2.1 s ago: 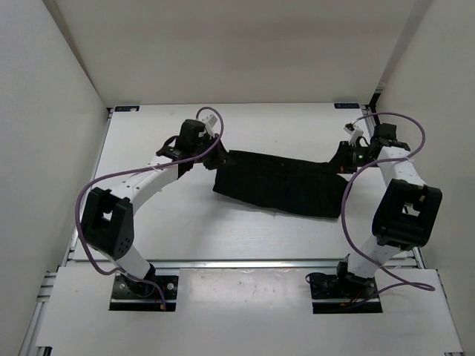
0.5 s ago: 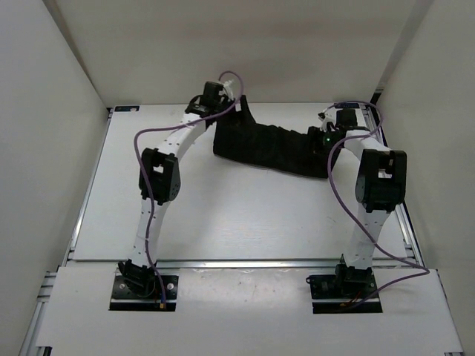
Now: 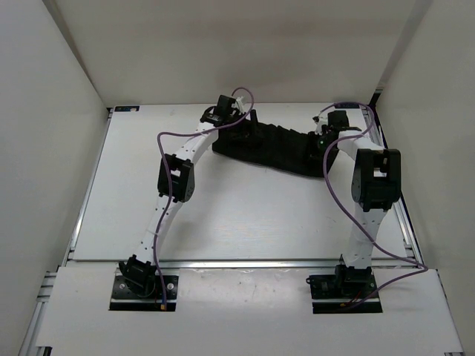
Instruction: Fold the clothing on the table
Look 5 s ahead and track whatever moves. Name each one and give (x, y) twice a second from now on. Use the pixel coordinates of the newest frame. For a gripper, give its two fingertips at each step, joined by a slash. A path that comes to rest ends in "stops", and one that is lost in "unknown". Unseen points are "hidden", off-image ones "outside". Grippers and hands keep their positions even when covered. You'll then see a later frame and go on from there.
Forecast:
black pleated skirt: (272, 148) (269, 148) (271, 158) (265, 165) (257, 165) (254, 165) stops
robot's left gripper: (246, 141)/(262, 138) (241, 141)/(257, 137) (248, 162)/(266, 159) (245, 167)/(262, 160) (232, 171)/(250, 165) (253, 148)/(271, 145) (266, 168)/(284, 164) (265, 167)/(282, 162) (264, 166)/(281, 160) (265, 168)/(281, 162) (267, 170)/(283, 164)
robot's right gripper: (304, 160)/(308, 161) (310, 155)/(310, 155) (267, 155)/(267, 155) (272, 170)/(272, 170) (297, 166)/(297, 166) (312, 157)/(316, 165) (315, 161)/(325, 177) (301, 157)/(311, 172) (294, 158)/(295, 161) (296, 155)/(303, 170) (293, 152)/(299, 165)

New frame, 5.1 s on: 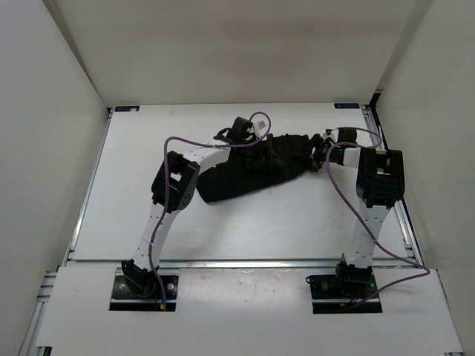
black pleated skirt: (253, 167) (259, 170) (276, 171) (271, 167) (261, 169) (254, 172) (250, 173) stops
robot's left gripper: (267, 170)/(283, 165) (266, 171)/(281, 166) (236, 175)/(252, 166) (223, 182)/(239, 172) (225, 182)/(240, 172) (229, 182)/(243, 172) (196, 189)/(208, 173) (196, 186)/(208, 170) (260, 162)/(268, 159) (257, 185)/(258, 184) (247, 182)/(248, 181)
robot's right gripper: (291, 155)/(296, 164) (304, 164)/(304, 164) (322, 162)/(322, 162) (307, 149)/(307, 149) (279, 151)/(279, 151) (261, 162)/(261, 162) (249, 184)/(252, 178) (256, 165)/(266, 151) (278, 171)/(278, 171) (262, 184)/(262, 184) (257, 188)/(257, 188)

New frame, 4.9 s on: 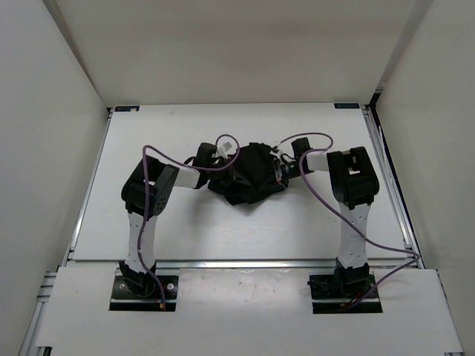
black pleated skirt: (249, 175) (247, 175) (245, 176) (243, 177) (243, 177) (243, 177) (240, 179) stops
robot's left gripper: (249, 184)/(250, 184) (254, 167)/(254, 167) (238, 188)/(238, 188) (234, 167)/(234, 167) (236, 197)/(236, 197) (231, 166)/(231, 166) (198, 158)/(198, 158) (180, 170)/(182, 169) (166, 182)/(186, 174) (158, 187)/(180, 182) (156, 197)/(179, 192)
robot's right gripper: (258, 191)/(258, 191) (254, 160)/(254, 160) (248, 177)/(248, 177) (252, 165)/(252, 165) (267, 182)/(267, 182) (268, 159)/(268, 159) (246, 161)/(246, 161) (252, 135)/(252, 135) (294, 145)/(309, 148) (295, 176)/(314, 177) (292, 193)/(313, 190)

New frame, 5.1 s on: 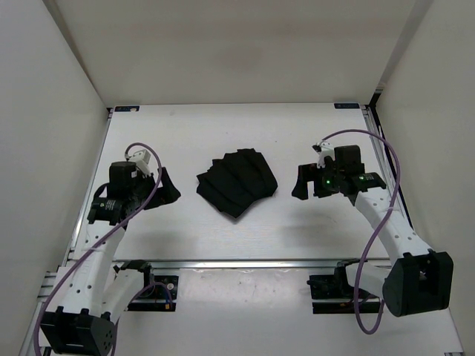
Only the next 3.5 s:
black pleated skirt: (237, 182) (237, 182) (237, 182) (237, 182) (236, 181) (237, 184) (243, 193) (241, 197)
robot's left gripper: (156, 199)/(179, 193) (186, 215)/(204, 210) (181, 212)/(198, 206) (178, 220)/(195, 212) (178, 219)/(194, 210) (178, 222)/(194, 212) (178, 221)/(194, 212) (171, 219)/(190, 211)
robot's right gripper: (293, 193)/(313, 189) (291, 192)/(309, 191) (282, 174)/(296, 182) (276, 178)/(289, 184) (271, 180)/(278, 182) (268, 185)/(268, 185) (275, 206)/(280, 206) (294, 188)/(311, 186)

